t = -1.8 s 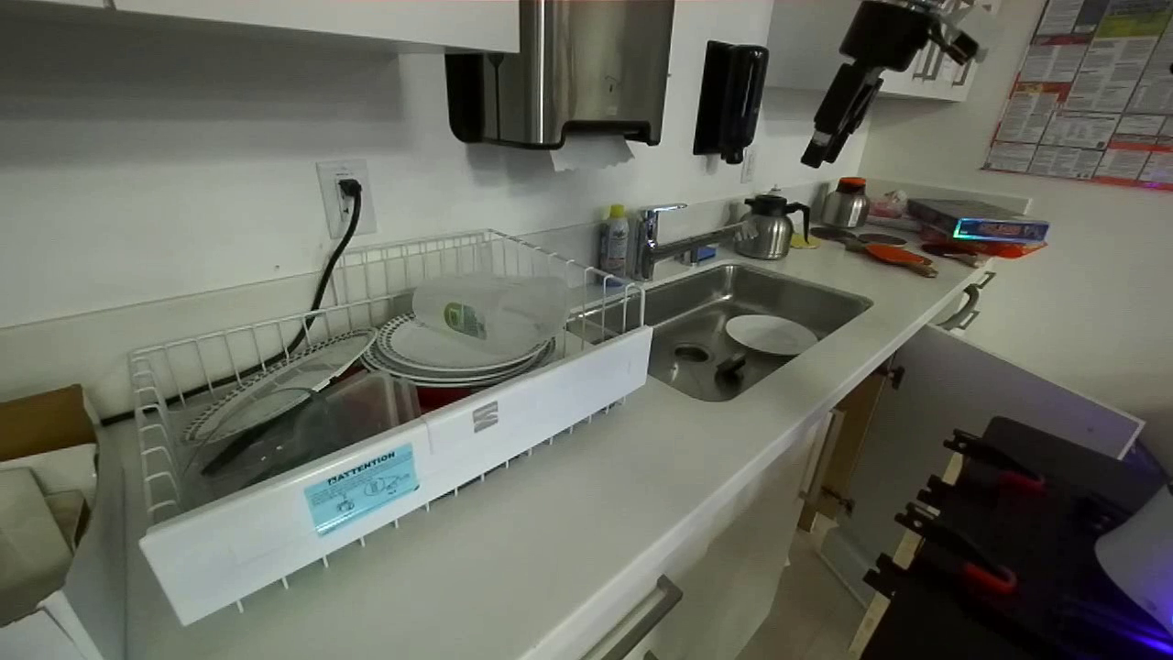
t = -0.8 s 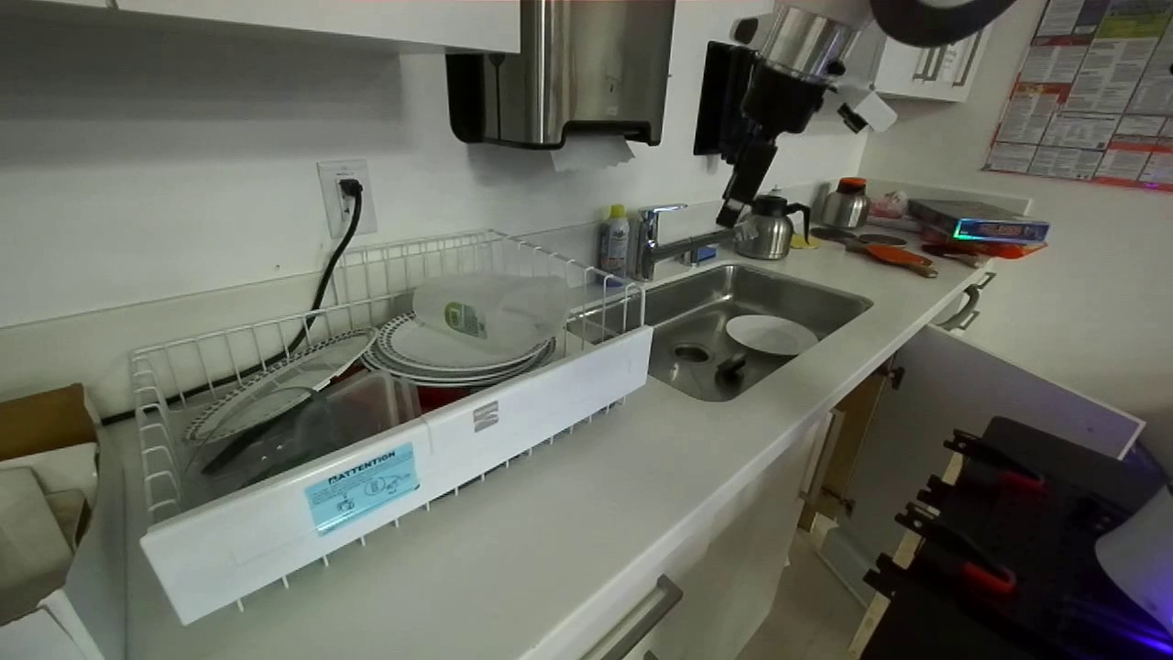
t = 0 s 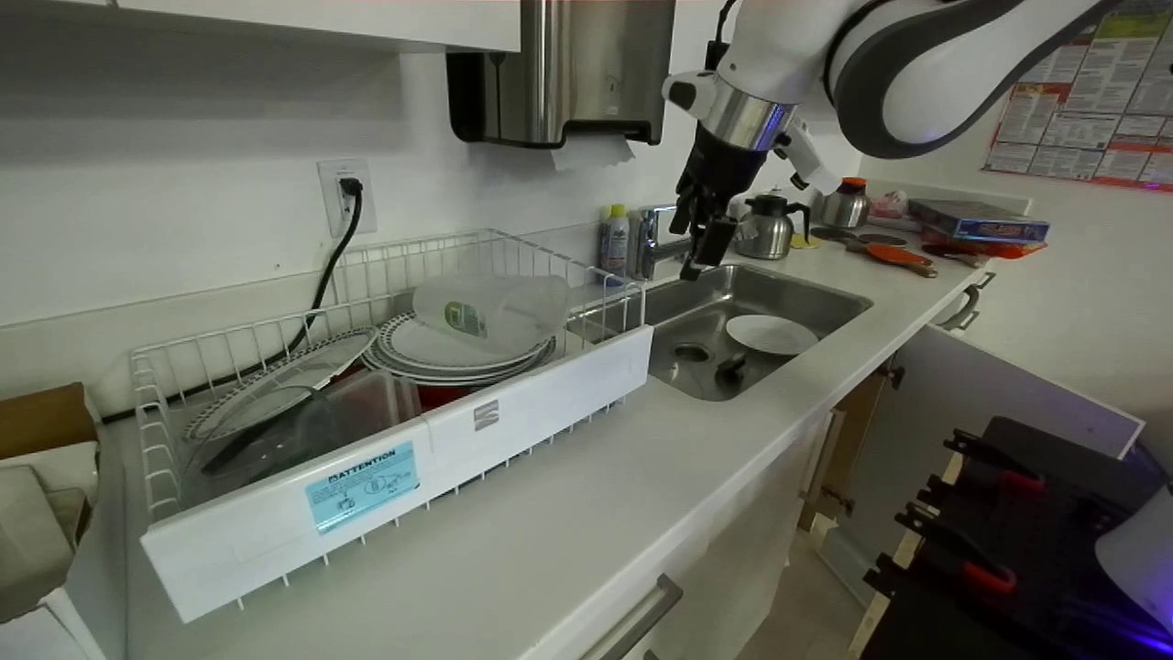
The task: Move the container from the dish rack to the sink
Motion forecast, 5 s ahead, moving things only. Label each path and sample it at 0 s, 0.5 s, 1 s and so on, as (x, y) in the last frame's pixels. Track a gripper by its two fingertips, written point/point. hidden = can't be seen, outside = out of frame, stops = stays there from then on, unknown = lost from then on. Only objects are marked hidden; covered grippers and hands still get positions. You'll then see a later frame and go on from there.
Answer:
translucent plastic container: (489, 310) (489, 310) (489, 310) (489, 310) (489, 310) (489, 310) (487, 308) (483, 307) (480, 301) (476, 289) (481, 267)
gripper: (674, 231)/(685, 274) (627, 213)/(649, 265) (560, 194)/(582, 252) (554, 239)/(569, 296) (540, 248)/(558, 306) (511, 258)/(535, 313) (498, 247)/(517, 301) (496, 249)/(507, 284) (498, 264)/(499, 268) (493, 262)/(494, 264) (509, 239)/(509, 241)

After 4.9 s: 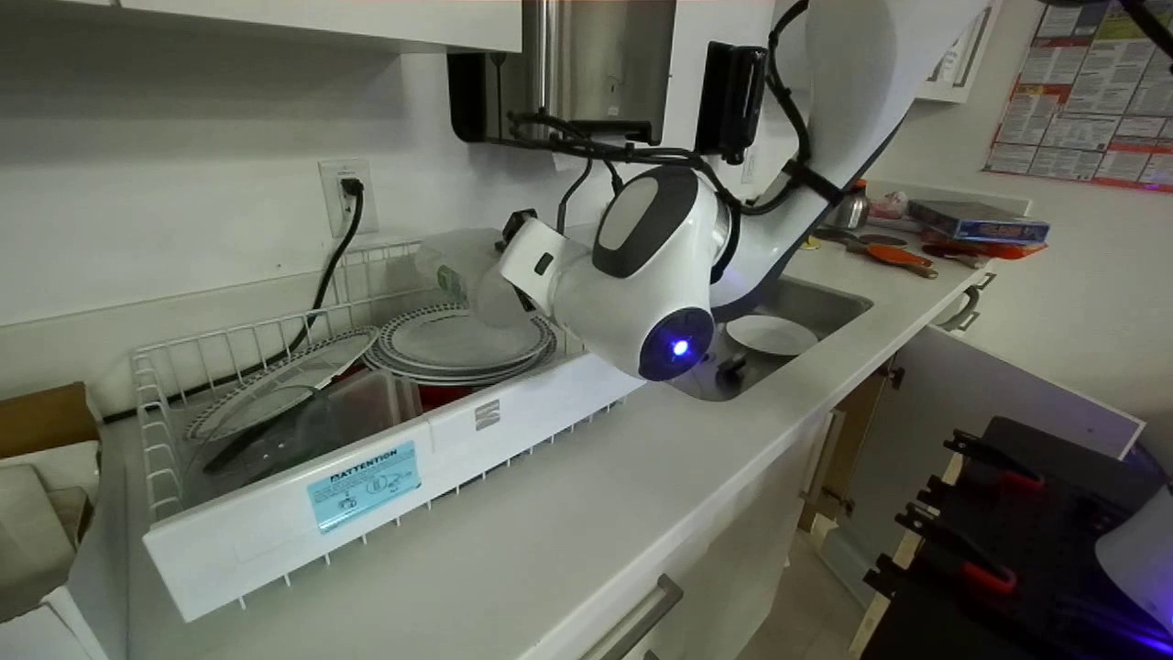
translucent plastic container: (475, 275) (499, 243) (554, 205) (618, 205) (682, 205) (695, 221) (700, 239) (703, 258) (694, 283) (661, 305) (674, 318)
gripper: (501, 247)/(502, 249) (526, 211)/(526, 214) (578, 169)/(578, 172) (656, 165)/(656, 168) (697, 171)/(697, 173) (708, 189)/(708, 191) (705, 216)/(705, 218) (714, 228)/(715, 230) (696, 259)/(697, 261) (655, 280)/(656, 282) (697, 276)/(697, 278)

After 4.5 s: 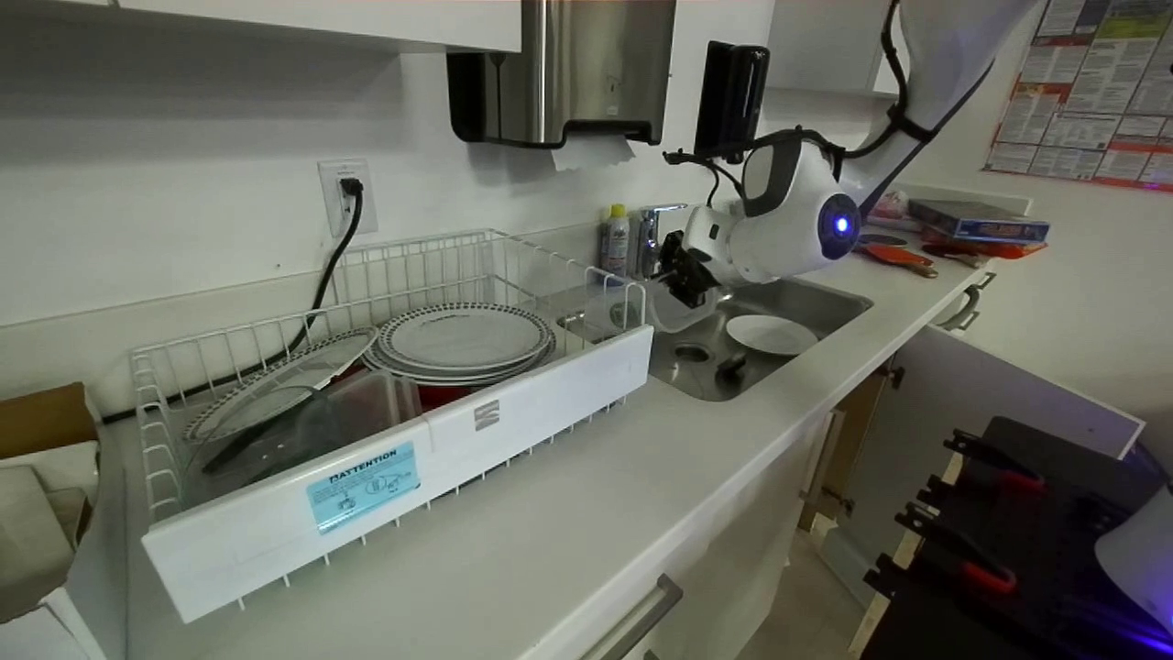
translucent plastic container: (660, 304) (673, 317) (686, 331) (698, 343) (698, 350) (698, 356) (698, 362) stops
gripper: (655, 279)/(656, 281) (695, 276)/(695, 278) (689, 298)/(690, 299) (698, 323)/(698, 324) (704, 325)/(705, 329) (696, 319)/(700, 347) (694, 315)/(697, 355) (695, 327)/(697, 367) (696, 342)/(696, 379) (696, 347)/(693, 379) (700, 312)/(698, 345)

